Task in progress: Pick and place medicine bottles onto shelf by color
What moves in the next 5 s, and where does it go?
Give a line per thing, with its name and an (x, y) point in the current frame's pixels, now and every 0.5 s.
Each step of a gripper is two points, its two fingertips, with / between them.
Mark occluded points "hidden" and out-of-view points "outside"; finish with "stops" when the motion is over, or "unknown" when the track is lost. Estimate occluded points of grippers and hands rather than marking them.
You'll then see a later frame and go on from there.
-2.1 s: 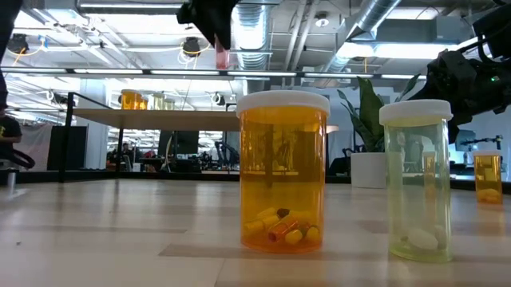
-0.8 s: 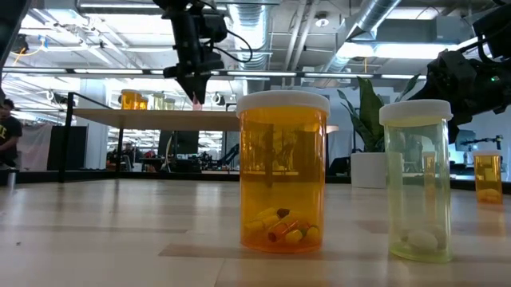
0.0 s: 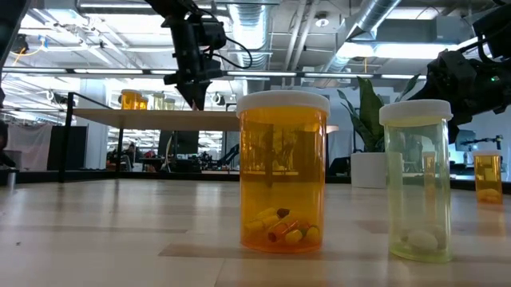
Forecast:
robot's left gripper: (195, 111)/(199, 111) (195, 111)/(200, 111) (194, 112)/(200, 112) (191, 112)/(198, 112) (190, 108)/(198, 108) (190, 105)/(199, 105) (194, 89)/(203, 88) (221, 61)/(226, 59) (257, 26)/(261, 17) outside outside

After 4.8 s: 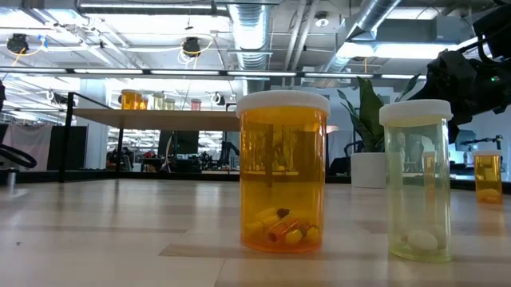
slim orange pill bottle: (430, 175) (430, 175) (430, 175) (430, 175) (430, 175) (430, 175) (430, 175) (430, 175) (430, 175) (421, 174) (396, 181)
robot's right gripper: (388, 117)/(391, 132) (388, 115)/(391, 131) (404, 55)/(394, 91) outside/(386, 27) (392, 9)/(392, 37) (408, 55)/(416, 77) (427, 110)/(440, 121) (428, 152)/(441, 153) (430, 173)/(438, 170) (436, 152)/(440, 152) (380, 71)/(383, 77)

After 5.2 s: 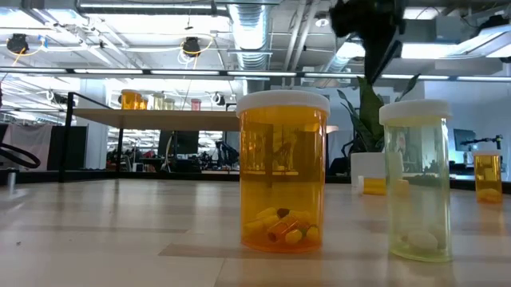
slim orange pill bottle: (383, 187) (383, 187) (383, 187) (383, 187) (383, 187) (383, 187) (382, 182) (358, 143) (318, 86) (279, 29) (244, 41)
robot's right gripper: (366, 79)/(369, 84) (365, 119)/(363, 123) (377, 142)/(374, 146) (368, 170)/(366, 171) (370, 191)/(367, 191) (364, 194)/(363, 194) (373, 192)/(371, 191) (369, 164)/(367, 165) (344, 104)/(344, 108) (274, 9)/(277, 18) (236, 30)/(241, 38)

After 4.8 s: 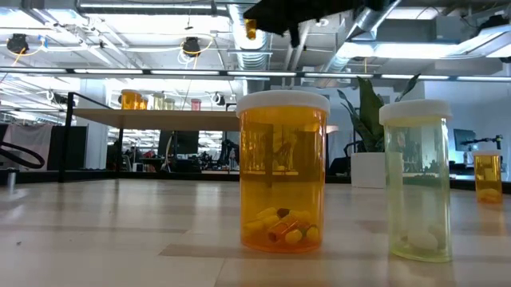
slim orange pill bottle: (251, 26) (235, 64) (216, 75) (207, 77) (212, 76) (218, 80) (219, 93) (213, 87) (207, 81) (208, 85) (212, 92)
robot's right gripper: (245, 15)/(250, 23) (230, 52)/(238, 59) (210, 66)/(218, 70) (208, 71)/(214, 77) (206, 67)/(215, 71) (212, 71)/(221, 76) (215, 84)/(225, 90) (202, 70)/(213, 75) (200, 67)/(211, 72) (205, 79)/(216, 83) (207, 81)/(217, 85)

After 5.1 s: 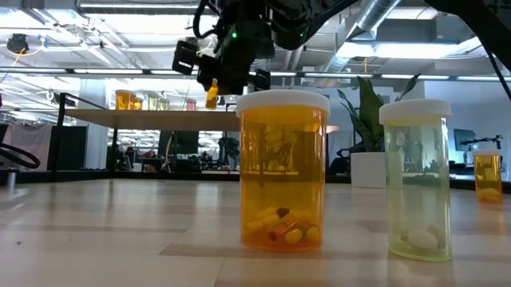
robot's right gripper: (208, 86)/(219, 90) (211, 90)/(221, 94) (207, 91)/(221, 95) (203, 90)/(221, 96) (202, 90)/(222, 97) (201, 88)/(220, 95) (196, 81)/(217, 90) (194, 73)/(216, 83) (194, 62)/(216, 69) (209, 37)/(227, 52) (210, 39)/(224, 56)

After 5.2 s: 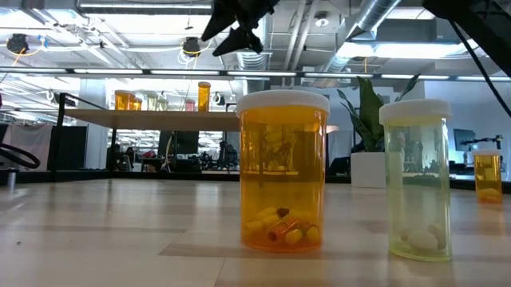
robot's right gripper: (204, 38)/(217, 54) (194, 55)/(203, 66) (191, 66)/(202, 75) (199, 73)/(209, 81) (196, 78)/(206, 85) (197, 79)/(208, 86) (198, 79)/(208, 86) stops

